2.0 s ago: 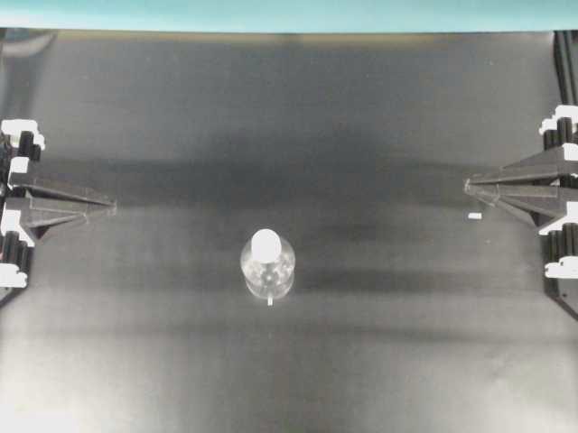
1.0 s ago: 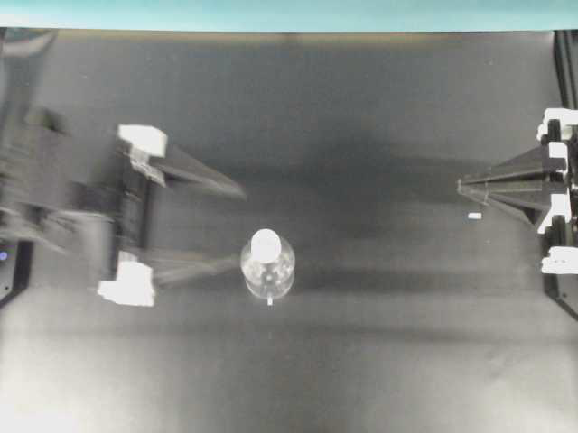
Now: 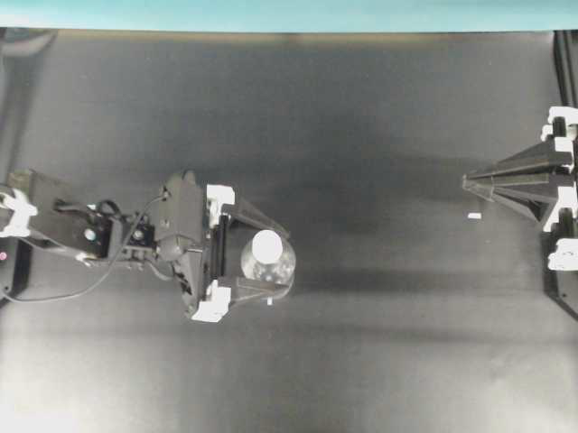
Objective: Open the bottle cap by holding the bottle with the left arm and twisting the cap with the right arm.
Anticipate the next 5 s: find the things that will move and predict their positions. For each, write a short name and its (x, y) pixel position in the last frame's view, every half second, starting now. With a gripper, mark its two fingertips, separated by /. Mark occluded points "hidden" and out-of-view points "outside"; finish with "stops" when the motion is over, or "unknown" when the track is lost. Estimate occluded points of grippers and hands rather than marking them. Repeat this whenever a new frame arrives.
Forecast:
robot's left gripper: (299, 224)/(295, 288) (294, 241)/(291, 300) (289, 251)/(286, 307) (286, 254)/(283, 302) (284, 254)/(281, 302) stops
robot's right gripper: (474, 186)/(474, 178) (473, 189)/(473, 181) (470, 216)/(470, 203) (410, 255)/(420, 206) (273, 244)/(312, 203) (231, 249)/(282, 212) (241, 260)/(289, 225) (252, 254)/(279, 233) (254, 263)/(270, 233) (270, 267)/(266, 234) (274, 262)/(259, 231)

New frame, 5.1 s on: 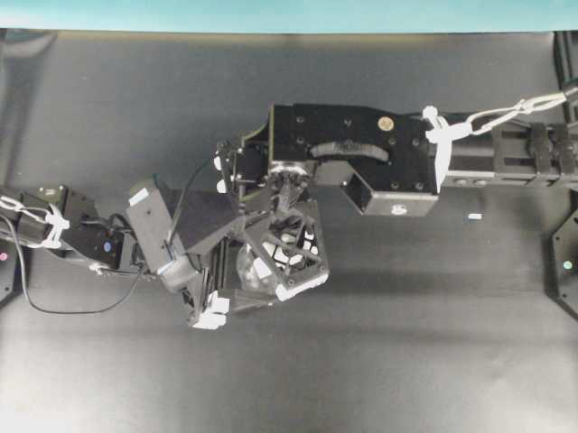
robot's right gripper: (274, 263)/(259, 231) (272, 263)/(257, 232) (267, 268)/(240, 209) (265, 289)/(264, 221) (243, 271)/(298, 227) (233, 258)/(286, 220) (250, 257)/(290, 227) (259, 259)/(284, 235) (262, 262)/(269, 230) (268, 265)/(257, 233) (267, 269)/(246, 241)

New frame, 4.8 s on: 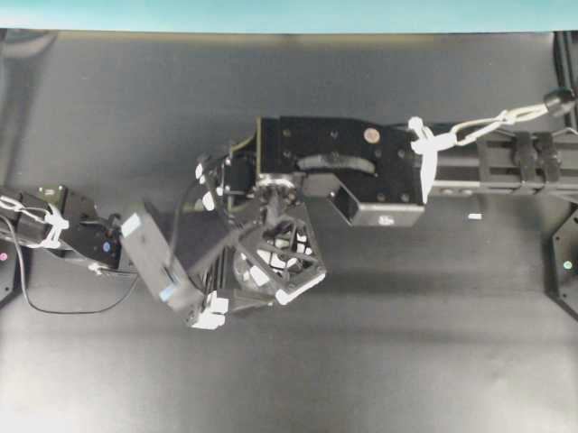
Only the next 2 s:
robot's right gripper: (264, 268)/(245, 239) (276, 273)/(255, 245) (273, 271)/(253, 241) (277, 286)/(248, 224) (310, 277)/(290, 206)

